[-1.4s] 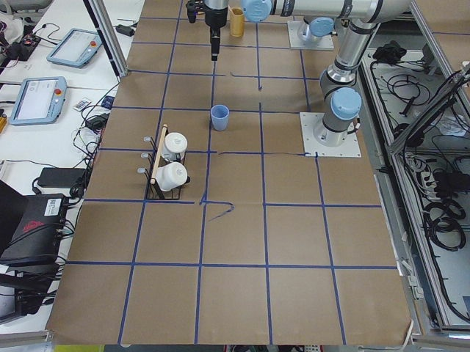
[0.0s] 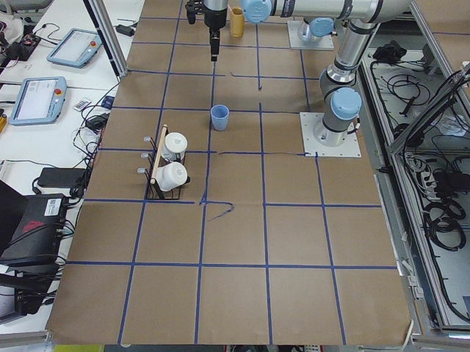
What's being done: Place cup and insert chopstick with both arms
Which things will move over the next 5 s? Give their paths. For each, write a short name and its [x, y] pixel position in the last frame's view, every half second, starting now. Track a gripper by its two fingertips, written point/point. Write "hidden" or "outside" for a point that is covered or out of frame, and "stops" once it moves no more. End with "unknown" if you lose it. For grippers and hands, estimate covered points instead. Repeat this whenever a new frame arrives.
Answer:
light blue cup: [220, 117] [220, 117] [220, 117] [220, 117] [220, 117] [220, 117] [220, 117] [220, 117] [216, 104] [209, 73] [205, 65]
black gripper: [214, 62]/[214, 57] [214, 62]/[214, 57] [215, 62]/[215, 58] [215, 65]/[215, 60] [214, 83]/[214, 77] [212, 100]/[213, 94] [218, 119]/[218, 112] [220, 124]/[220, 119] [217, 109]/[217, 106] [211, 78]/[211, 75] [206, 70]/[206, 66]

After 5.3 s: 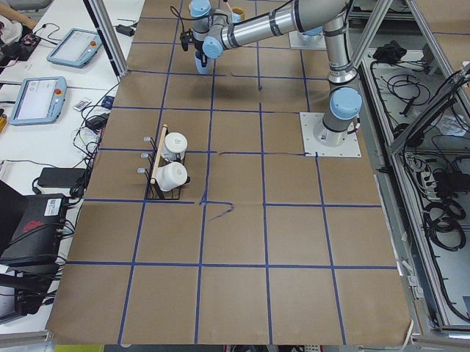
pink chopstick: [231, 10] hidden hidden hidden hidden hidden [201, 34] [194, 32] [193, 42] [195, 48] [195, 48]
black gripper: [203, 67]/[203, 63] [198, 63]/[199, 59] [194, 60]/[195, 55] [192, 56]/[192, 51] [190, 51]/[190, 47] [190, 49]/[190, 45] [193, 48]/[194, 44] [197, 52]/[197, 47] [207, 54]/[207, 49] [214, 55]/[214, 51] [214, 55]/[214, 51]

